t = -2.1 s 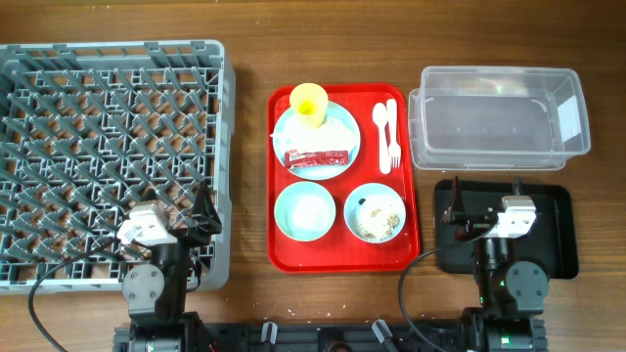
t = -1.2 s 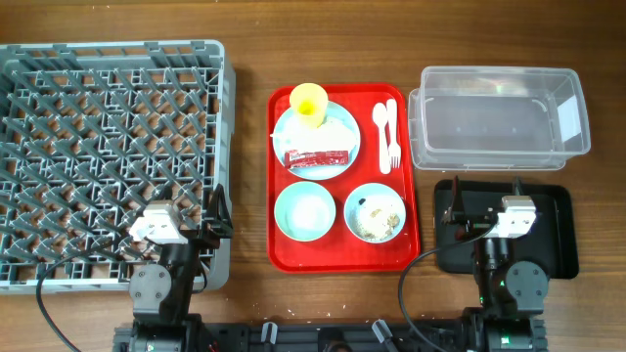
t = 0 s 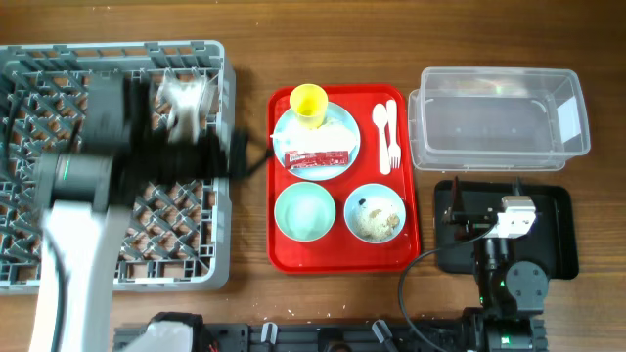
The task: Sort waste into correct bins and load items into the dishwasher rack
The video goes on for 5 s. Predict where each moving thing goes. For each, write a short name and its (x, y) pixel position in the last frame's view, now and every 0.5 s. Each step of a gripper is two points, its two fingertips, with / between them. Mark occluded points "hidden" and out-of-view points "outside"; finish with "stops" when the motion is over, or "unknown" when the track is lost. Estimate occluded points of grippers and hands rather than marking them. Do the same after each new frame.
crumpled white napkin: (321, 137) (321, 137) (321, 137) (321, 137) (320, 138) (319, 137) (387, 133) (488, 130) (502, 129) (502, 129) hidden
small white napkin piece: (305, 140) (305, 140) (305, 140) (305, 140) (305, 140) (305, 141) (308, 142) (313, 143) (346, 110) (382, 72) hidden
red wrapper: (317, 158) (317, 158) (317, 158) (317, 158) (317, 159) (316, 158) (314, 163) (312, 172) (312, 173) (312, 173) (307, 177)
robot's left gripper: (228, 153)/(272, 149) (214, 151)/(265, 135) (64, 176)/(100, 126) stops
robot's right gripper: (456, 177)/(512, 177) (456, 177)/(512, 177) (415, 198)/(432, 191) (405, 117)/(437, 127) (317, 137)/(345, 130) (320, 142)/(330, 138) (427, 71)/(427, 71) (376, 82)/(419, 79) (304, 141)/(332, 135) (360, 86)/(361, 86) (409, 85)/(444, 90)

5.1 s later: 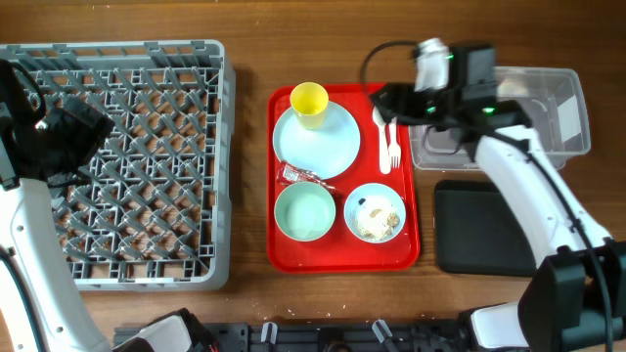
red wrapper: (306, 178) (307, 178) (312, 164) (377, 134) (493, 117) stops
robot's left gripper: (65, 176)/(101, 125) (65, 176)/(101, 125) (65, 176)/(102, 125) (65, 176)/(102, 125) (65, 176)/(101, 125) (65, 175)/(101, 125) (79, 167)/(110, 116) (316, 95)/(368, 100) (314, 106)/(351, 117) (304, 100)/(340, 108) (322, 114)/(333, 116)
robot's right gripper: (370, 99)/(400, 98) (296, 168)/(317, 159) (298, 168)/(299, 167) (431, 65)/(431, 65) (491, 55)/(530, 85) (560, 111)/(603, 155) (581, 127)/(616, 178) stops

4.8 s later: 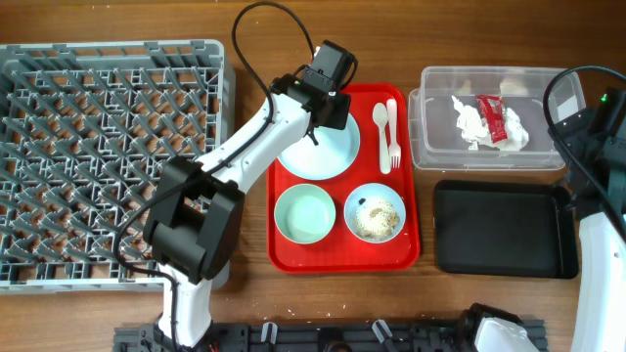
yellow cup: hidden (278, 106) (176, 117) (127, 125) (134, 143) (131, 156) (122, 165) (113, 174) (108, 180) (104, 184) (104, 186)
robot's left gripper: (311, 103)/(339, 109) (328, 113)/(328, 113) (178, 106)/(178, 105) (119, 102)/(119, 102) (128, 121)/(128, 121) (97, 163)/(99, 144) (49, 194)/(56, 175) (114, 132)/(114, 132) (112, 157)/(112, 157) (74, 167)/(74, 167) (96, 183)/(96, 183)

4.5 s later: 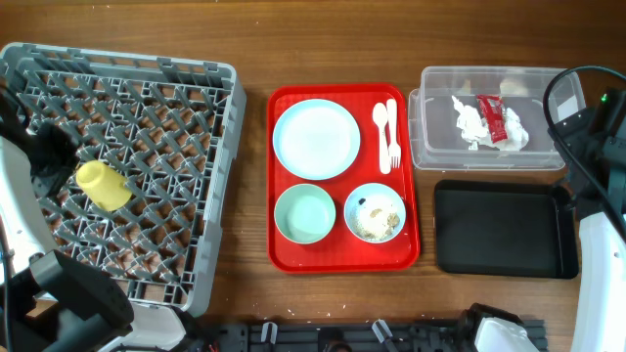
yellow cup: (104, 185) (104, 186) (105, 188) (106, 190) (111, 188) (111, 192) (111, 192) (111, 192) (118, 196) (120, 180) (122, 170)
grey dishwasher rack: (110, 177) (110, 177) (110, 177) (110, 177) (112, 178) (112, 179) (112, 179) (112, 179) (114, 193) (115, 173) (117, 161)
robot's left gripper: (74, 165)/(74, 165) (98, 183)/(98, 183) (178, 147)/(196, 127) (211, 164)/(230, 160) (220, 129)/(224, 128) (212, 148)/(234, 144) (215, 149)/(238, 144) (224, 164)/(236, 162) (226, 145)/(228, 145) (229, 127)/(231, 126) (225, 110)/(259, 113)

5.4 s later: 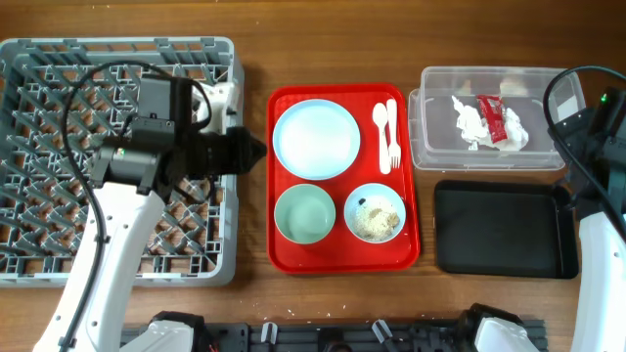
light blue plate: (316, 140) (316, 140) (316, 140) (316, 140) (315, 139) (312, 137) (294, 106) (231, 104) (220, 116) stops
robot's left gripper: (257, 147)/(263, 146) (306, 181)/(307, 182) (297, 202)/(344, 207) (321, 177)/(350, 179) (330, 134)/(362, 142) (347, 152)/(352, 154) (341, 111)/(341, 111) (215, 79)/(215, 79) (176, 97)/(195, 71) (300, 192)/(336, 196) (306, 216)/(337, 218)

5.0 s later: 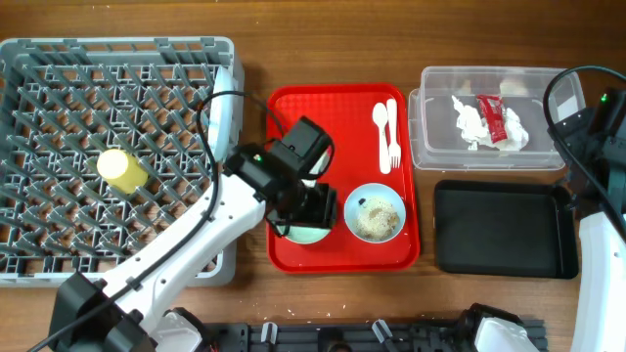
mint green bowl: (305, 213) (305, 213) (302, 214) (298, 220) (228, 169) (104, 82) (150, 72) (109, 80) (112, 96) (114, 100) (116, 103)
robot's left gripper: (306, 216)/(337, 218) (293, 230)/(324, 237) (300, 235)/(322, 244) (320, 237)/(320, 237) (295, 187)/(295, 187) (119, 82)/(119, 82) (152, 62)/(152, 62) (120, 81)/(120, 81) (88, 82)/(89, 79) (105, 78)/(107, 77) (52, 100)/(58, 96)

